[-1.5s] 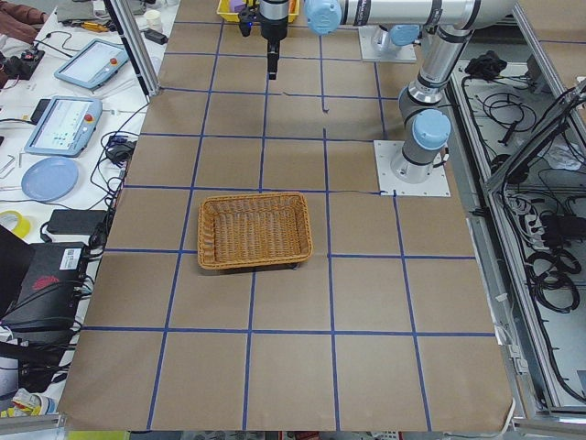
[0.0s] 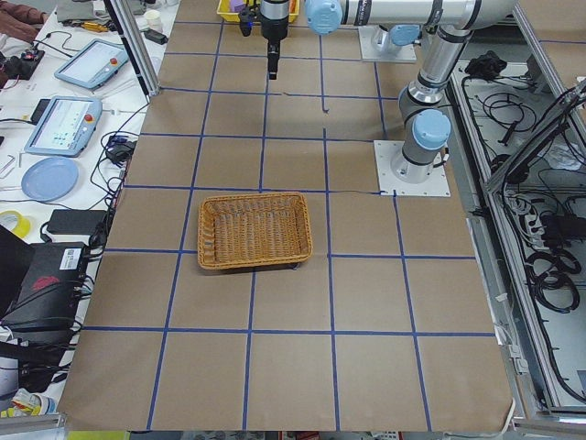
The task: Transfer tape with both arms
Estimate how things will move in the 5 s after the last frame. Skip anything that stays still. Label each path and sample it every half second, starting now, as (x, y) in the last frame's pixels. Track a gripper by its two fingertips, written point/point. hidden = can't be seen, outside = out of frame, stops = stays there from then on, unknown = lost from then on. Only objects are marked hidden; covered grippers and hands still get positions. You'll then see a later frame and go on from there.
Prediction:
robot's right gripper: outside outside outside outside outside outside outside outside (258, 2)/outside outside outside

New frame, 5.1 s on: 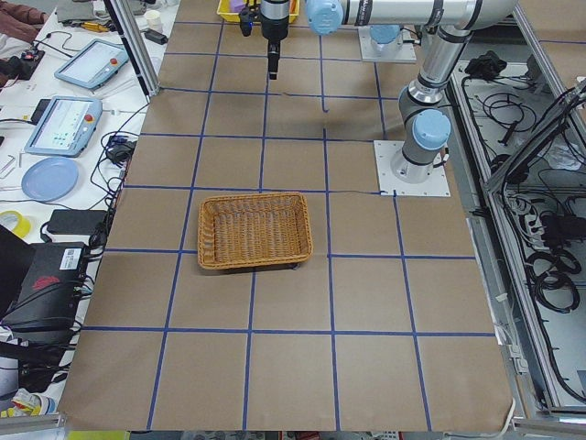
yellow tape roll: hidden hidden (256, 53) (285, 81) (302, 81) (303, 86) stops
robot's left gripper: (273, 79)/(274, 61) (273, 80)/(274, 61) (273, 80)/(274, 62) (273, 80)/(274, 62) (273, 80)/(274, 61) (273, 80)/(274, 61) (273, 79)/(274, 61) (276, 76)/(275, 58) (292, 71)/(290, 55) (293, 85)/(291, 69) (298, 100)/(297, 83)
robot's right gripper: outside (237, 29)/(237, 27) (258, 67)/(258, 64) (285, 92)/(285, 89) (303, 93)/(303, 89) (303, 96)/(303, 90) (287, 80)/(288, 66) (270, 27)/(270, 13) outside outside outside

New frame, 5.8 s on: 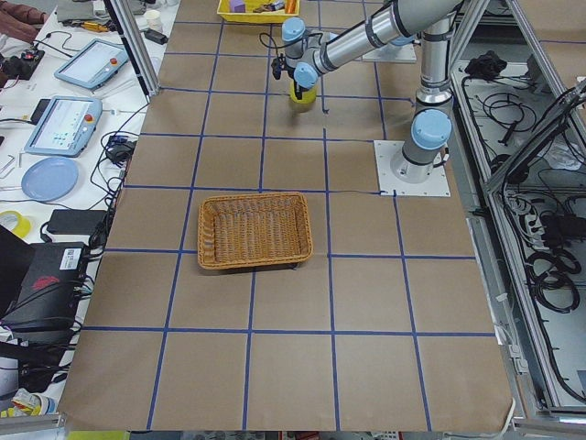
yellow tape roll: (303, 90) (290, 85) (276, 80) (265, 103) (257, 155) (250, 208) (249, 223) stops
robot's left gripper: (300, 100)/(300, 94) (293, 89)/(293, 85) (274, 83)/(275, 79) (254, 130)/(255, 125) (239, 194)/(241, 189) (241, 226)/(244, 221) (238, 229)/(248, 210) (233, 180)/(243, 157) (256, 105)/(259, 85) (270, 71)/(271, 53) (271, 74)/(271, 57)

